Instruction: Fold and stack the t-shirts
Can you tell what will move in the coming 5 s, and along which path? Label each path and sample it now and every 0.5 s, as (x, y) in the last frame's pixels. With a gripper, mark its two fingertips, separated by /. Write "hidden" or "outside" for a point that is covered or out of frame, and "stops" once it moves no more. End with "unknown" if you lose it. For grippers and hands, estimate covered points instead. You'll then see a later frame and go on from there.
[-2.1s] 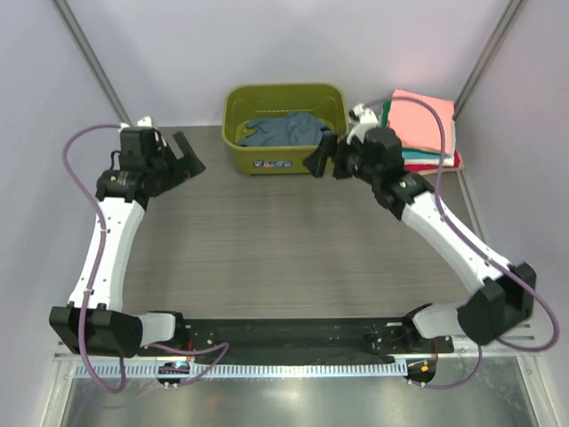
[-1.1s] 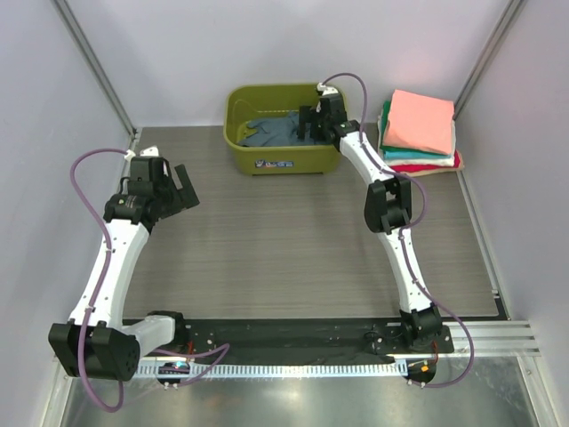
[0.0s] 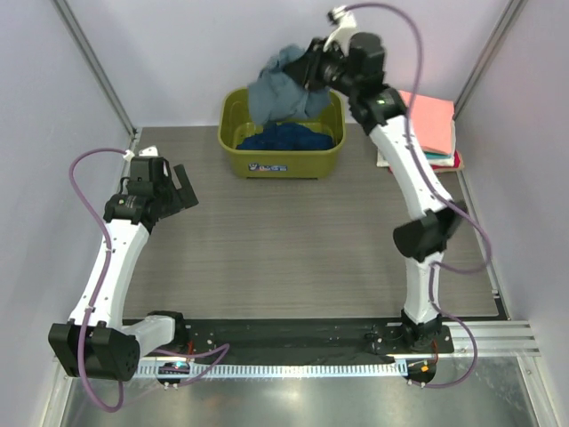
grey-blue t-shirt: (285, 87) (289, 188) (283, 222) (283, 222) (283, 222) (273, 203) (277, 209) (279, 233) stops
robot's left gripper: (163, 210)/(193, 198) (162, 210)/(192, 198) (182, 221)/(211, 212) (199, 241)/(221, 225) (219, 226)/(222, 223) (208, 193)/(208, 193) (149, 172)/(149, 172) (171, 246)/(190, 223) (205, 235)/(227, 220) (185, 256)/(207, 237) (183, 255)/(204, 236)
robot's right gripper: (286, 69)/(290, 69) (321, 156)/(348, 160) (324, 220)/(351, 225) (299, 235)/(325, 236) (303, 230)/(328, 230) (323, 210)/(323, 210) (389, 181)/(391, 182) (371, 231)/(401, 243) (336, 229)/(363, 236) (310, 278)/(338, 279) (300, 278)/(330, 278)

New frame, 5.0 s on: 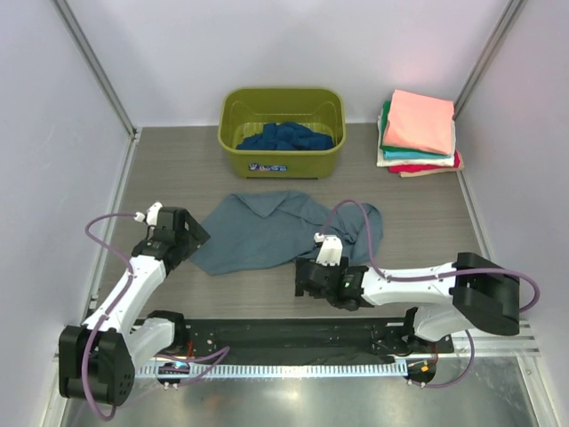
grey-blue t-shirt: (281, 233) (285, 233) (304, 233) (311, 237) (316, 237) stops
olive green plastic bin: (282, 133) (282, 133) (282, 133) (282, 133) (282, 133) (282, 133) (282, 133) (281, 133) (277, 132) (270, 131) (201, 145)
dark blue t-shirt: (285, 138) (285, 138) (285, 138) (285, 138) (285, 138) (285, 138) (285, 138) (285, 138) (280, 137) (270, 135) (207, 149)
robot's left gripper: (183, 255)/(204, 236) (198, 253)/(200, 251) (195, 228)/(196, 227) (198, 244)/(210, 233) (213, 250)/(225, 240) (217, 257)/(229, 248) (217, 255)/(229, 247) (209, 150)/(226, 139) (212, 131)/(223, 126) (216, 147)/(218, 146) (125, 224)/(126, 222)
robot's right gripper: (299, 282)/(329, 281) (316, 262)/(320, 262) (362, 197)/(390, 207) (358, 234)/(385, 245) (372, 267)/(395, 285) (379, 265)/(392, 276) (380, 259)/(395, 272) (371, 252)/(390, 267) (368, 254)/(387, 269) (368, 256)/(388, 270) (364, 253)/(385, 266)

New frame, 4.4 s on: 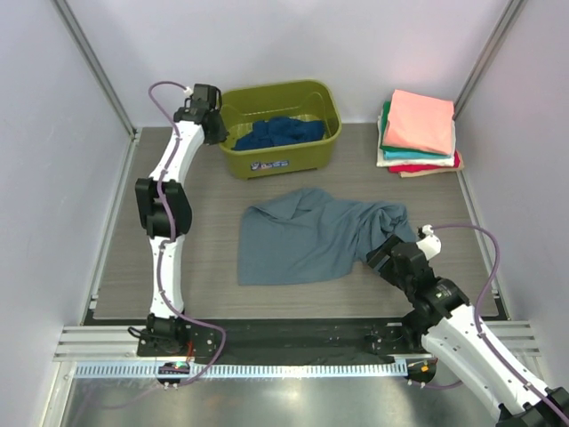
olive green plastic bin: (279, 129) (210, 143) (142, 158) (132, 158) stops
dark blue t-shirt: (279, 133) (215, 148) (152, 162) (147, 162) stops
robot's left gripper: (220, 141)/(221, 141) (130, 219)/(130, 217) (128, 209)/(129, 207) (127, 212)/(129, 182) (146, 218)/(162, 192) (217, 276)/(241, 268) (247, 281)/(255, 278) (249, 254)/(249, 254) (239, 243)/(239, 243) stops
robot's right gripper: (368, 255)/(388, 270) (365, 253)/(385, 266) (365, 252)/(385, 265) (364, 252)/(385, 265) (369, 247)/(390, 261) (376, 240)/(400, 258) (377, 247)/(401, 265) (378, 258)/(401, 278) (379, 265)/(395, 279) (383, 261)/(386, 263) (380, 255)/(380, 255)

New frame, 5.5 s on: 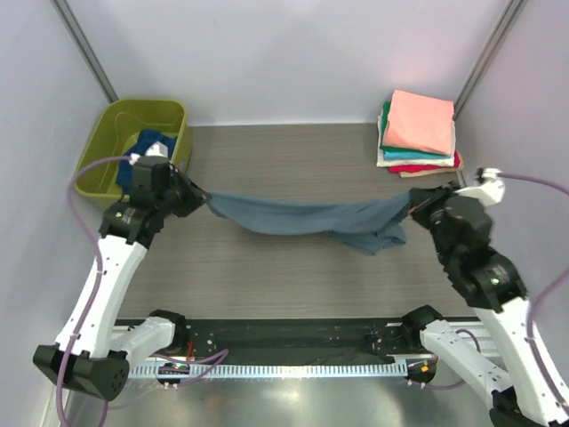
grey-blue t-shirt: (316, 220) (342, 215) (320, 238) (283, 240) (279, 234) stops
robot's left gripper: (209, 196)/(209, 195) (148, 151)/(148, 151) (185, 128)/(185, 128) (209, 187)/(232, 173) (202, 216)/(225, 206) (177, 227)/(203, 220) (177, 226)/(202, 221) (178, 226)/(202, 221) (178, 226)/(202, 221) (177, 226)/(200, 221) (190, 226)/(212, 219)
robot's right gripper: (415, 189)/(415, 190) outside (449, 68)/(450, 68) (345, 152)/(372, 155) (328, 151)/(350, 157) (311, 150)/(328, 156) (308, 156)/(324, 162) (310, 160)/(325, 165) (314, 164)/(314, 164) (279, 127)/(297, 134) (319, 155)/(347, 161)

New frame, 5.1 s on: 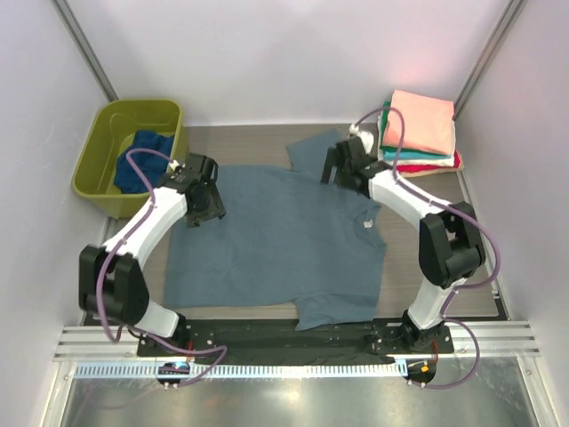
grey-blue t-shirt: (279, 232) (279, 232) (289, 210) (288, 204) (288, 204) (288, 204) (288, 204) (288, 204) (288, 204) (290, 204) (292, 200)
robot's left gripper: (201, 224)/(219, 217) (219, 216)/(235, 210) (234, 173)/(250, 167) (206, 188)/(225, 178) (180, 252)/(193, 239) (178, 248)/(189, 234) (183, 239)/(186, 236) (184, 238)/(186, 236) (186, 238)/(187, 236) (191, 239)/(191, 239) (196, 240)/(196, 240)
robot's right gripper: (327, 179)/(355, 185) (331, 199)/(359, 202) (337, 163)/(363, 168) (335, 150)/(363, 157) (356, 243)/(381, 258) (357, 248)/(380, 265) (339, 260)/(360, 274) (341, 273)/(362, 288) (330, 275)/(349, 287) (357, 278)/(357, 278) (375, 261)/(375, 262)

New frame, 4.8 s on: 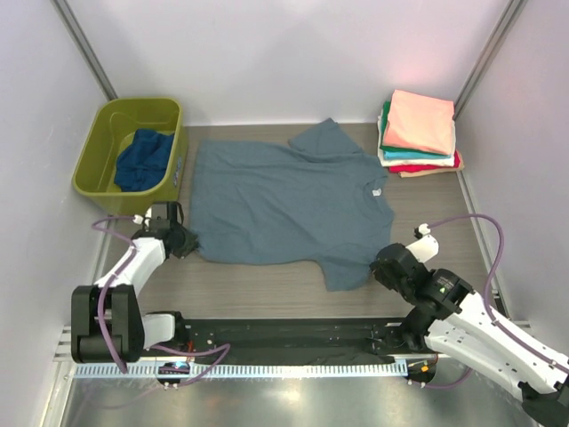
grey-blue t-shirt: (293, 205) (292, 190) (292, 180) (291, 178) (292, 178) (292, 178) (292, 178) (292, 178) (292, 178) (292, 178) (300, 181)
robot's left gripper: (195, 246)/(195, 246) (194, 209)/(194, 209) (196, 190)/(196, 190) (195, 179)/(196, 179) (188, 206)/(199, 194) (188, 220)/(200, 207) (192, 216)/(203, 204) (189, 224)/(207, 208) (175, 228)/(195, 211) (205, 229)/(226, 215) (204, 240)/(224, 226)
robot's right gripper: (373, 266)/(373, 267) (370, 220)/(371, 221) (362, 177)/(362, 177) (358, 166)/(359, 167) (364, 177)/(391, 190) (372, 213)/(394, 229) (374, 204)/(394, 220) (375, 204)/(395, 220) (374, 203)/(393, 219) (379, 208)/(389, 217) (394, 216)/(395, 217)

